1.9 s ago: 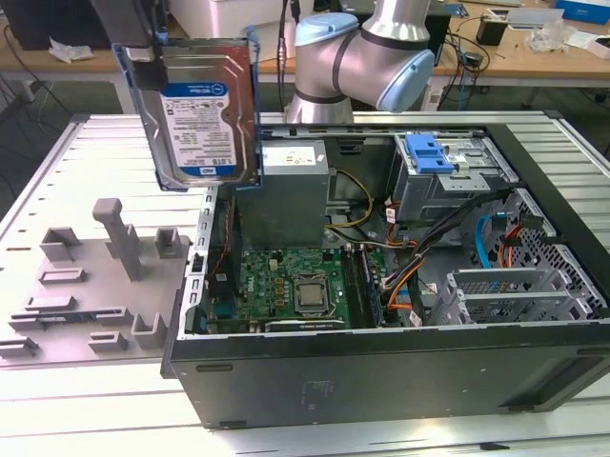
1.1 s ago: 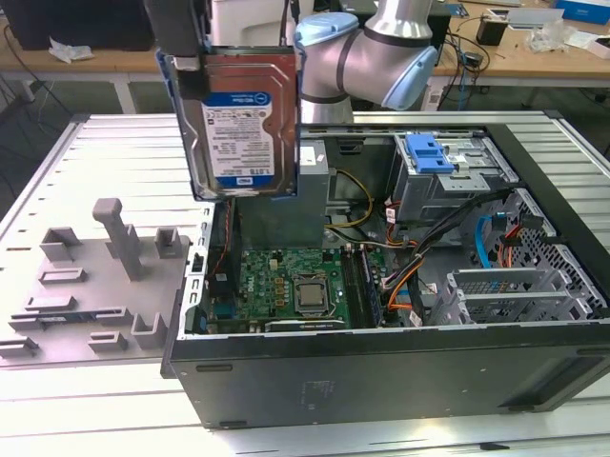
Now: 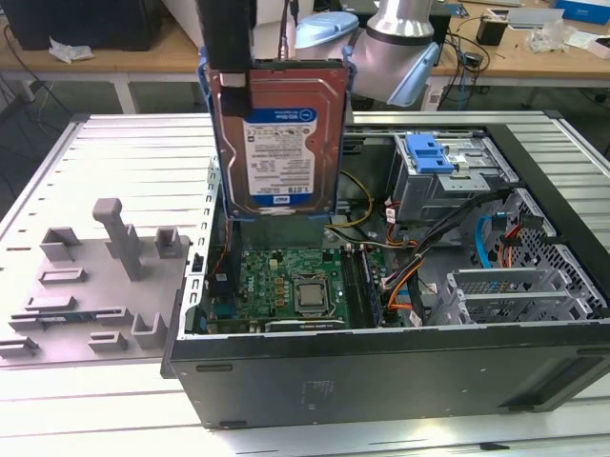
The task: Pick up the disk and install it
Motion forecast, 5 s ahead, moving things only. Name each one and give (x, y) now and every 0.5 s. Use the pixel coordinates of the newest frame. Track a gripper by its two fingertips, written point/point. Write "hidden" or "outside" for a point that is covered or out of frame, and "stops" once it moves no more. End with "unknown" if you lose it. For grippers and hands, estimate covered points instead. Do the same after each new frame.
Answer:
hard disk in blue caddy: (277, 140) (307, 150) (337, 160) (367, 169) (383, 174) (383, 174) (383, 174) (383, 174) (392, 175) (400, 175) (411, 176)
gripper: (239, 99)/(238, 114) (256, 105)/(255, 122) (284, 115)/(286, 133) (316, 124)/(320, 144) (338, 130)/(344, 150) (338, 130)/(344, 150) (338, 130)/(344, 150) (338, 130)/(344, 149) (343, 130)/(349, 150) (354, 130)/(361, 150) (369, 131)/(377, 151)

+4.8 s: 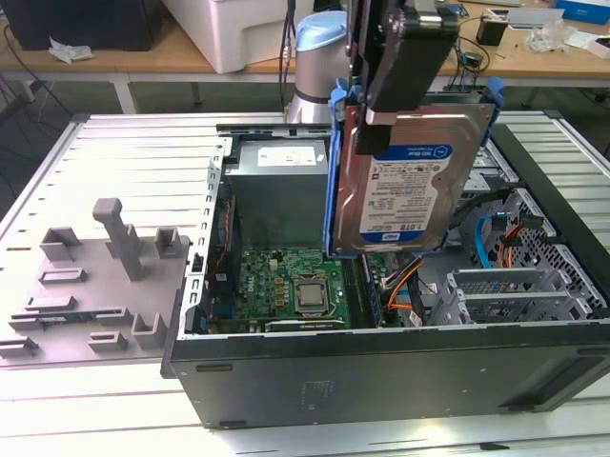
hard disk in blue caddy: (405, 175) (421, 177) (437, 179) (451, 180) (464, 181) (480, 181) (497, 182) (512, 183) (529, 182) (541, 182) (551, 183)
gripper: (363, 131)/(370, 151) (378, 133)/(386, 153) (395, 135)/(404, 156) (407, 137)/(418, 158) (422, 138)/(434, 159) (440, 138)/(453, 159) (458, 138)/(472, 159) (477, 138)/(493, 159) (493, 138)/(508, 159) (509, 138)/(526, 159) (521, 138)/(538, 160)

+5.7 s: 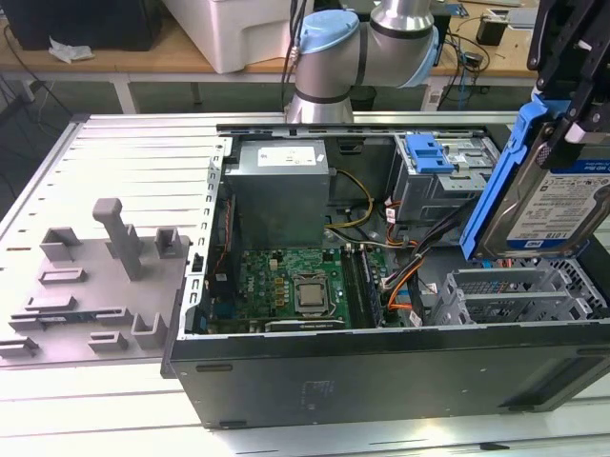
hard disk in blue caddy: (563, 185) (563, 185) (564, 186) (566, 187) (567, 189) (570, 191) (569, 192) (568, 194) stops
gripper: (532, 141)/(550, 162) (533, 141)/(550, 163) (532, 141)/(550, 163) (535, 142)/(552, 165) (538, 144)/(555, 167) (540, 146)/(557, 168) (539, 147)/(557, 170) (538, 149)/(556, 172) (537, 152)/(555, 174) stops

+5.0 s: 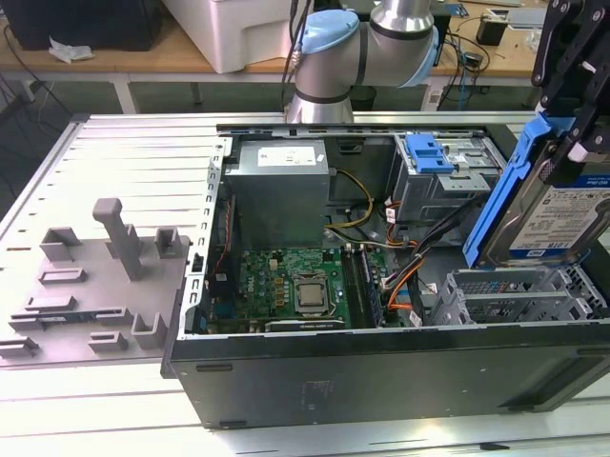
hard disk in blue caddy: (566, 198) (565, 199) (564, 200) (563, 201) (562, 202) (561, 203) (560, 205) (559, 206) stops
gripper: (536, 155)/(553, 177) (534, 156)/(551, 179) (533, 157)/(550, 180) (532, 158)/(549, 181) (532, 159)/(548, 182) (530, 161)/(547, 184) (529, 163)/(545, 186) (528, 164)/(545, 187) (528, 166)/(544, 188) stops

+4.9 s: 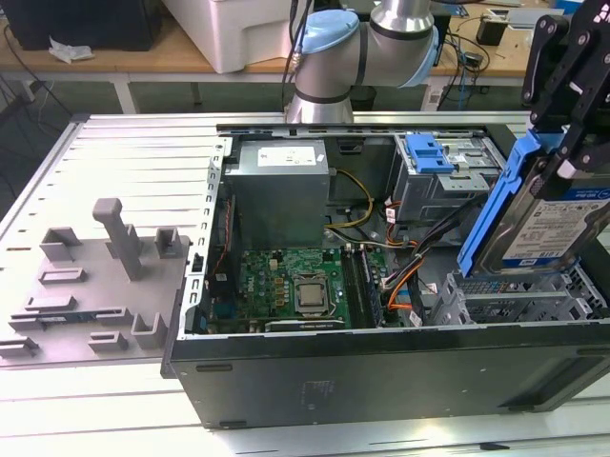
hard disk in blue caddy: (557, 209) (556, 211) (555, 213) (555, 214) (555, 215) (554, 216) (554, 217) stops
gripper: (527, 169)/(544, 192) (526, 171)/(543, 194) (526, 172)/(543, 195) (526, 173)/(543, 196) (526, 174)/(542, 197) (525, 175)/(541, 199) (524, 177)/(540, 200) (523, 178)/(540, 201) stops

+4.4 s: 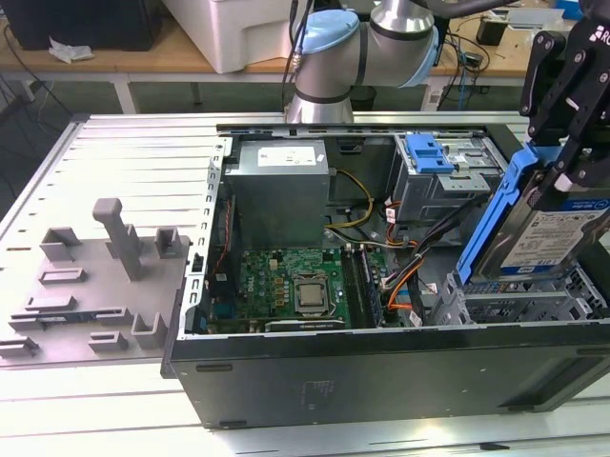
gripper: (525, 180)/(541, 203) (525, 182)/(541, 205) (524, 184)/(541, 207) (523, 185)/(539, 208) (522, 186)/(538, 210) (522, 187)/(538, 211) (522, 189)/(538, 213) (521, 191)/(537, 215) (520, 194)/(536, 217) (520, 194)/(535, 218) (519, 189)/(534, 213)

